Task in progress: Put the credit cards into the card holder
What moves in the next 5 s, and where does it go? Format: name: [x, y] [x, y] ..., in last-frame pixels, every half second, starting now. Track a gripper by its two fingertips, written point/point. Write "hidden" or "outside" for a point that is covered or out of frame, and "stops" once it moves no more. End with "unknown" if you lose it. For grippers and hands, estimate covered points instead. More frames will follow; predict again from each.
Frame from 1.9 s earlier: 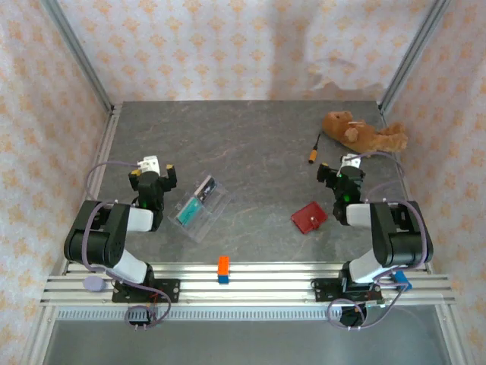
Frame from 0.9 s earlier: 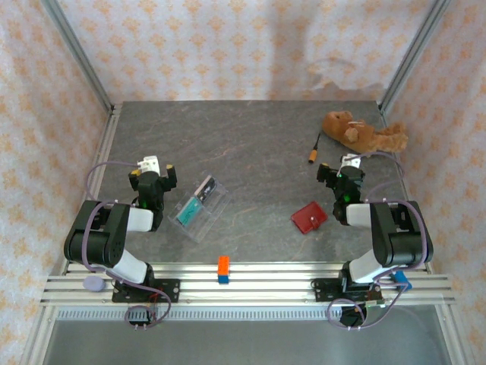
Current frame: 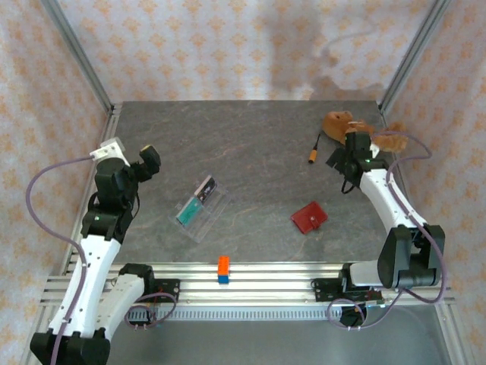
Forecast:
red leather card holder: [309, 217] [309, 217] [308, 217] [295, 216] [273, 211] [268, 209] stops
clear plastic card stand: [200, 208] [200, 208] [200, 208] [200, 208] [200, 208] [200, 208] [200, 208] [202, 204] [209, 189] [221, 176] [229, 182]
teal credit card: [188, 211] [188, 211] [188, 211] [188, 211] [188, 211] [188, 211] [188, 211] [189, 207] [194, 187] [207, 170] [215, 177]
black credit card: [206, 189] [206, 189] [206, 189] [206, 189] [206, 189] [206, 189] [206, 189] [208, 186] [217, 173] [232, 163] [240, 169]
robot's left gripper: [120, 161]/[148, 148] [152, 176]/[178, 168] [152, 178]/[179, 170] [153, 179]/[179, 171] [168, 191]/[191, 182] [152, 207]/[171, 190] [146, 214]/[165, 196] [145, 217]/[165, 199] [146, 220]/[165, 202] [157, 213]/[175, 197] [173, 207]/[190, 195]
robot's right gripper: [337, 161]/[359, 177] [311, 203]/[331, 223] [303, 209]/[321, 229] [290, 209]/[307, 220] [267, 213]/[285, 214] [237, 188]/[252, 184] [218, 190]/[223, 186] [220, 186]/[220, 185] [224, 178]/[224, 178] [252, 164]/[252, 164] [261, 171]/[261, 171]

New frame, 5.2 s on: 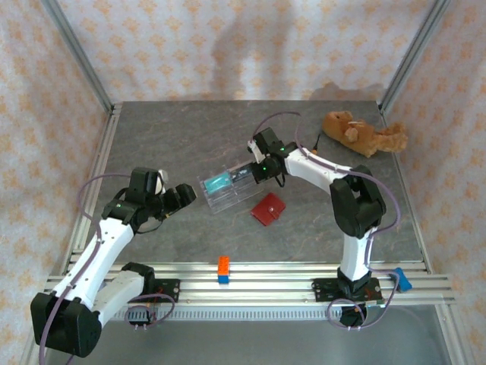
red leather card holder: [268, 209] [268, 209] [268, 209] [267, 211] [263, 216] [259, 221] [257, 218] [255, 214] [245, 204] [241, 195] [242, 195]
robot's left gripper: [176, 206]/[193, 195] [181, 207]/[197, 197] [198, 205]/[215, 202] [226, 203]/[242, 206] [223, 204]/[239, 207] [222, 208]/[238, 211] [227, 216]/[242, 219] [237, 219]/[249, 221] [239, 213]/[239, 213] [235, 205]/[235, 205] [238, 204]/[239, 204]
robot's right gripper: [259, 173]/[259, 173] [251, 164]/[251, 163] [256, 164]/[267, 159] [275, 200]/[286, 199] [267, 210]/[275, 207] [262, 221]/[264, 219] [262, 219]/[263, 218] [258, 213]/[259, 213] [253, 208]/[269, 199] [247, 193]/[258, 198] [244, 195]/[251, 199]

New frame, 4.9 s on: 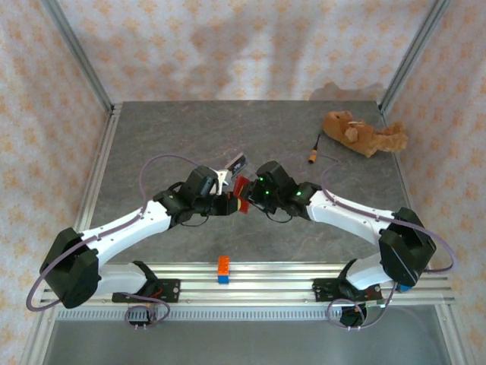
red leather card holder: [242, 195] [243, 195] [245, 193] [256, 203] [264, 208] [266, 210] [269, 217] [274, 217] [277, 216] [285, 217] [287, 217]
robot's left gripper: [238, 204]/[239, 204] [238, 205]/[239, 205] [239, 203]/[239, 203] [255, 219]/[255, 219] [260, 219]/[260, 219] [262, 219]/[262, 219] [259, 218]/[269, 216] [258, 218]/[271, 217] [254, 219]/[266, 219] [251, 221]/[265, 221] [258, 224]/[270, 225]
robot's right gripper: [243, 194]/[251, 200] [251, 197]/[251, 197] [277, 206]/[277, 206] [276, 200]/[293, 206] [278, 214]/[288, 217] [279, 215]/[283, 216] [288, 217]/[288, 217] [287, 209]/[287, 209] [287, 211]/[287, 211] [311, 214]/[311, 214] [318, 217]/[318, 217]

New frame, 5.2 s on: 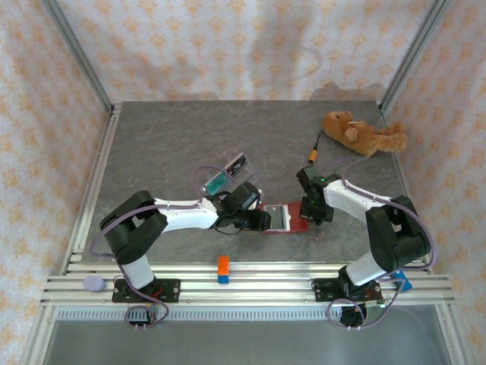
red leather card holder: [285, 217] [277, 217] [275, 217] [275, 217] [274, 217] [274, 217] [273, 216] [272, 216] [270, 216] stops
robot's left gripper: [260, 224]/[269, 224] [256, 218]/[264, 219] [247, 221]/[257, 221] [251, 223]/[255, 223] [255, 219]/[255, 219] stops
robot's right gripper: [313, 218]/[314, 218] [302, 215]/[302, 215] [302, 215]/[302, 215] [302, 216]/[302, 216] [298, 215]/[306, 217] [284, 200]/[302, 205] [264, 220]/[280, 221] [261, 219]/[277, 220] [260, 220]/[275, 222] [261, 223]/[275, 224] [264, 222]/[280, 223]

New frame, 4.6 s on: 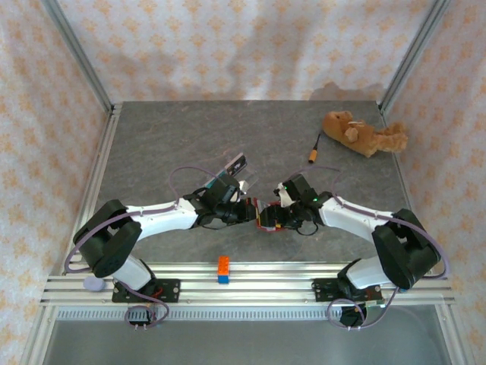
robot's left gripper: [257, 215]/[257, 215] [254, 217]/[254, 217] [248, 220]/[248, 220] [236, 222]/[245, 221] [229, 214]/[238, 214] [192, 197]/[207, 196] [173, 206]/[194, 200] [172, 215]/[191, 205] [169, 204]/[187, 192] [182, 172]/[195, 164] [193, 174]/[198, 170]
robot's right gripper: [262, 223]/[275, 224] [266, 222]/[282, 223] [271, 222]/[288, 222] [281, 204]/[301, 204] [269, 192]/[288, 192] [246, 172]/[264, 171] [235, 175]/[247, 163] [223, 192]/[219, 171] [219, 191]/[211, 172] [217, 187]/[211, 176] [216, 183]/[212, 177]

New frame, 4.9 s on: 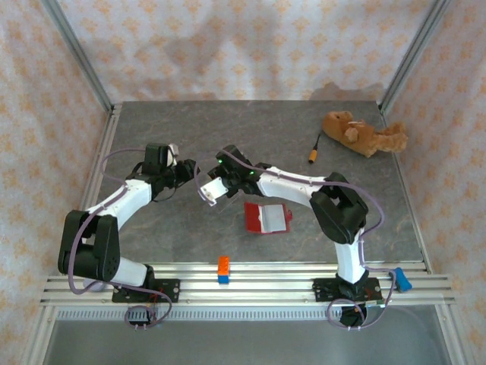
robot's left gripper: [191, 174]/[198, 169] [198, 175]/[201, 173] [198, 175]/[201, 174] [201, 175]/[203, 174] stops
robot's right gripper: [216, 184]/[212, 177] [216, 182]/[212, 176] [219, 183]/[217, 180] [218, 185]/[209, 170] [215, 182]/[210, 173] [214, 178]/[214, 177] [215, 178]/[215, 178] [222, 184]/[222, 184] stops

